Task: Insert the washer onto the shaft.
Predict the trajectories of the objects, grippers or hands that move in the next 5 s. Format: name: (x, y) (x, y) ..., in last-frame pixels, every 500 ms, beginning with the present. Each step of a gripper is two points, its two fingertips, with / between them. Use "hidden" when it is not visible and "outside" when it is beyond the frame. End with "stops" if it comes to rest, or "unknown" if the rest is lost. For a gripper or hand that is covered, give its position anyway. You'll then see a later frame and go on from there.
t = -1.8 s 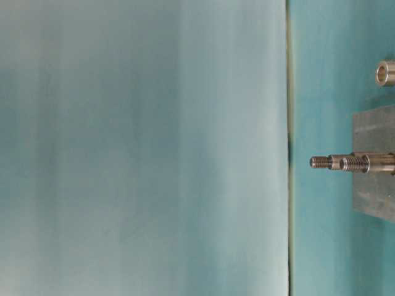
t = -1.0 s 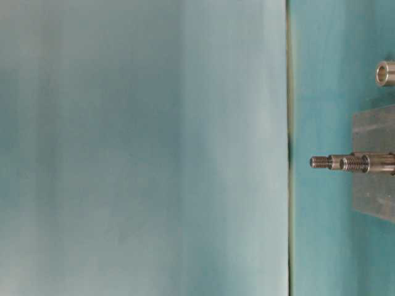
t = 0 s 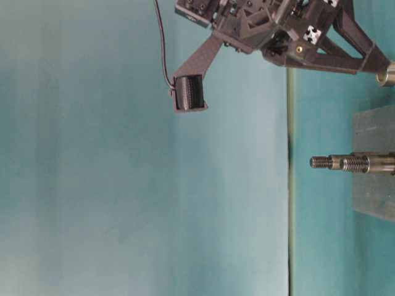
small brass washer: (386, 73) (386, 73) (386, 74) (372, 83) (314, 125) (294, 161) (313, 161) (317, 162) (337, 162) (347, 162) (347, 162)
robot's right gripper: (387, 71)/(352, 71) (394, 82)/(361, 80) outside/(373, 74) (391, 76)/(376, 76) (313, 126)/(304, 123) (294, 163)/(286, 158) (318, 162)/(307, 158) (320, 162)/(309, 158) (337, 175)/(308, 162) (361, 173)/(329, 163) (363, 112)/(332, 110)

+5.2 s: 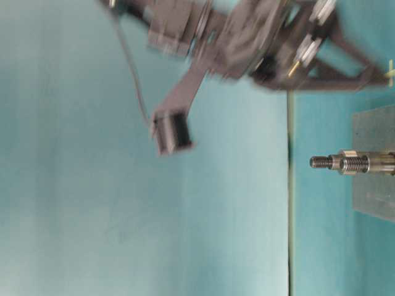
large brass washer: hidden hidden hidden hidden (333, 116) (333, 155) (346, 164) (353, 165) (380, 164) (386, 164) (386, 164)
robot's right gripper: (394, 84)/(356, 90) outside outside outside (368, 84)/(353, 85) (331, 167)/(318, 163) (354, 165)/(338, 161) (357, 169)/(341, 165) (380, 173)/(348, 166) (382, 172)/(352, 164) outside/(372, 167)

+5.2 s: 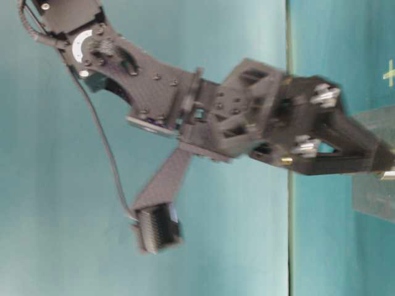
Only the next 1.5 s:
robot's right gripper: outside/(363, 165) (317, 123)/(297, 122) (277, 60)/(271, 63) outside

